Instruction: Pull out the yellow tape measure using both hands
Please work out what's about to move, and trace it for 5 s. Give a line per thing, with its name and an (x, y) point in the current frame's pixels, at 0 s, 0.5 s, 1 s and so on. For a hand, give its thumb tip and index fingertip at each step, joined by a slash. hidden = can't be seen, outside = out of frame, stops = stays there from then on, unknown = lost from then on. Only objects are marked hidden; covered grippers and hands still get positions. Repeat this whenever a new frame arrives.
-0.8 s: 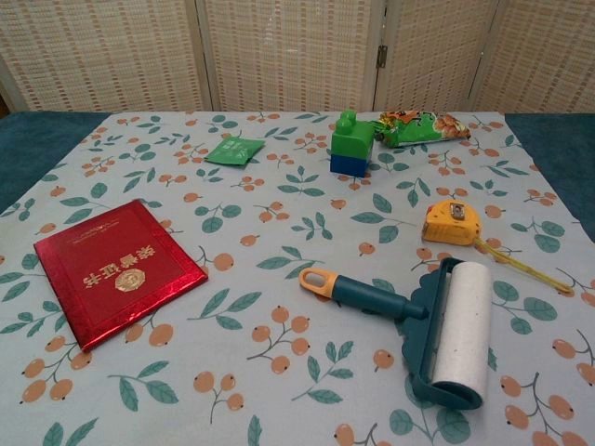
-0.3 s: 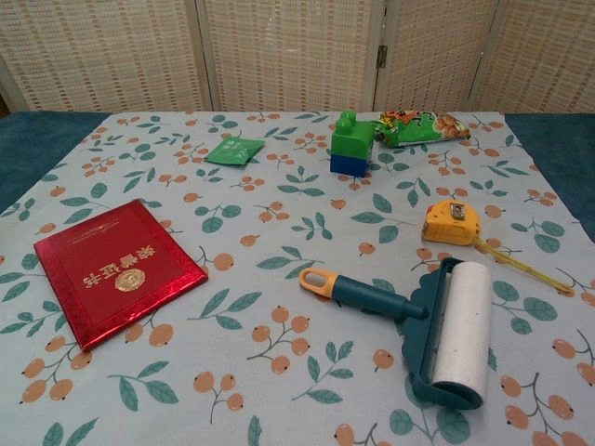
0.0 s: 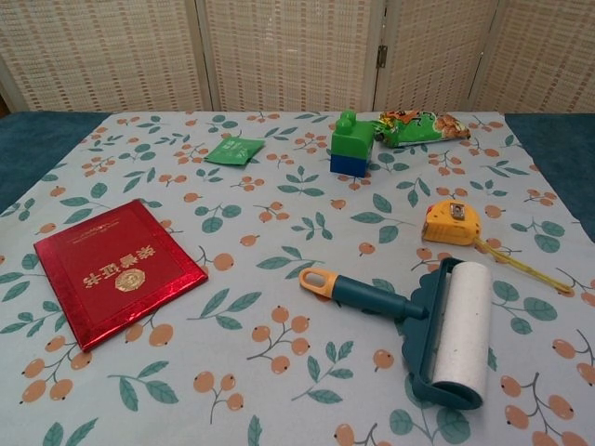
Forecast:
yellow tape measure: (453, 225) (453, 225) (453, 225) (453, 224) (451, 213) (433, 190) (350, 143) (264, 115) (245, 118) (243, 122) (245, 124)
left robot hand: outside outside outside outside outside outside (70, 110)/(85, 34) (166, 94)/(173, 9) (211, 109)/(218, 24) (225, 115)/(229, 32) (227, 112)/(229, 32)
right robot hand: outside (499, 227)/(469, 168) (480, 233)/(451, 177) (466, 239)/(439, 188) (462, 230)/(438, 185) (443, 208)/(423, 166) (358, 163)/(350, 114) (269, 137)/(270, 86) (249, 141)/(253, 89) (246, 146)/(249, 94) (247, 147)/(250, 95)

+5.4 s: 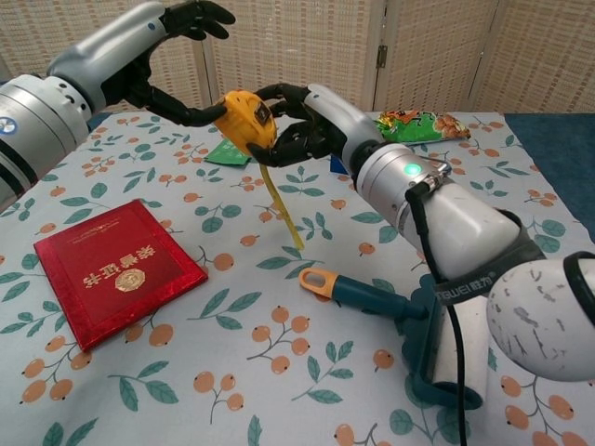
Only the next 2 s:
yellow tape measure: (246, 124) (247, 124) (248, 125) (259, 123) (314, 137)
left robot hand: (225, 109)/(228, 35) (204, 72)/(227, 24) (203, 75)/(218, 79) (187, 67)/(203, 74) (141, 46)/(160, 50)
right robot hand: (248, 146)/(253, 96) (253, 148)/(257, 98) (254, 149)/(258, 99) (269, 146)/(270, 97) (328, 159)/(324, 111)

